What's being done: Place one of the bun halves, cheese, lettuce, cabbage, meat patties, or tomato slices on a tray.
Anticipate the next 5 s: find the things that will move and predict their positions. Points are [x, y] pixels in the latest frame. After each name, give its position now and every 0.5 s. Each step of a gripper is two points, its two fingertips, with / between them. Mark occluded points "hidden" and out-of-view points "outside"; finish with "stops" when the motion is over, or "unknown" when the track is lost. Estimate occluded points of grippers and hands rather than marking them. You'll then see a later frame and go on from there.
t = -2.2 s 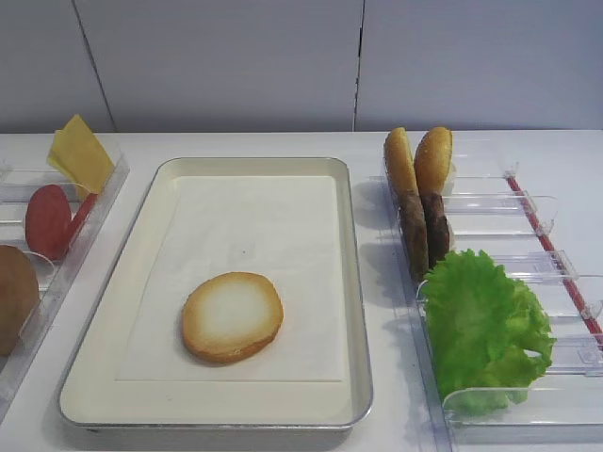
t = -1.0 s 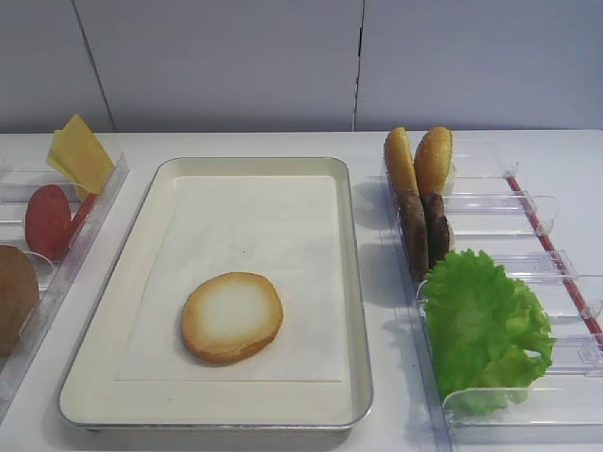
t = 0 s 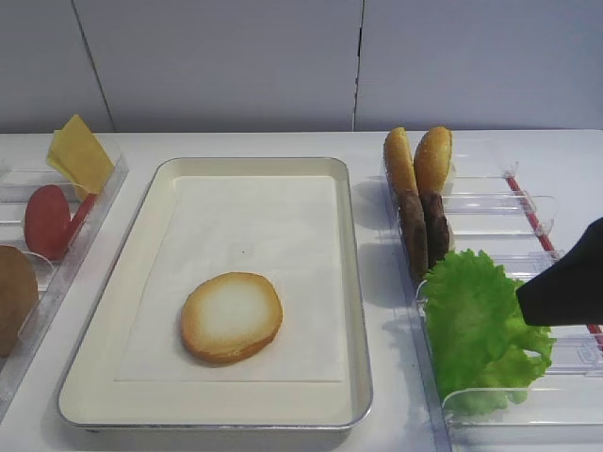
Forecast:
green lettuce leaf: [467, 326] [467, 326] [467, 326] [467, 326] [456, 316] [426, 291] [397, 266] [291, 277] [185, 288] [184, 298] [181, 304]
robot's right gripper: [538, 308]/[599, 308] [501, 309]/[558, 314] [478, 303]/[532, 313] [453, 310]/[503, 317] [473, 315]/[487, 317] [475, 298]/[481, 299] [403, 257]/[408, 258] [254, 255]/[261, 255] [177, 276]/[184, 275] [172, 282]/[179, 282] [180, 294]/[186, 294]

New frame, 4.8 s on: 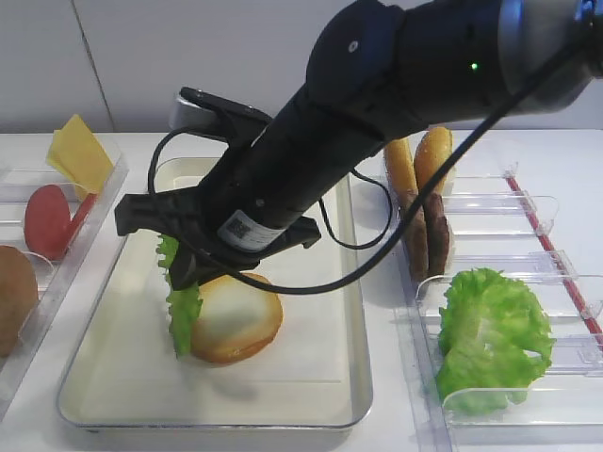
green lettuce leaf: [184, 293] [177, 319] [201, 319] [214, 316] [220, 315] stops
robot's right gripper: [173, 278]/[179, 278] [200, 306]/[206, 306] [226, 303]/[232, 302] [241, 302]/[247, 301] [219, 310]/[263, 299] [226, 292]/[291, 268] [286, 235]/[346, 197] [407, 191]/[474, 156] [535, 262]/outside outside outside

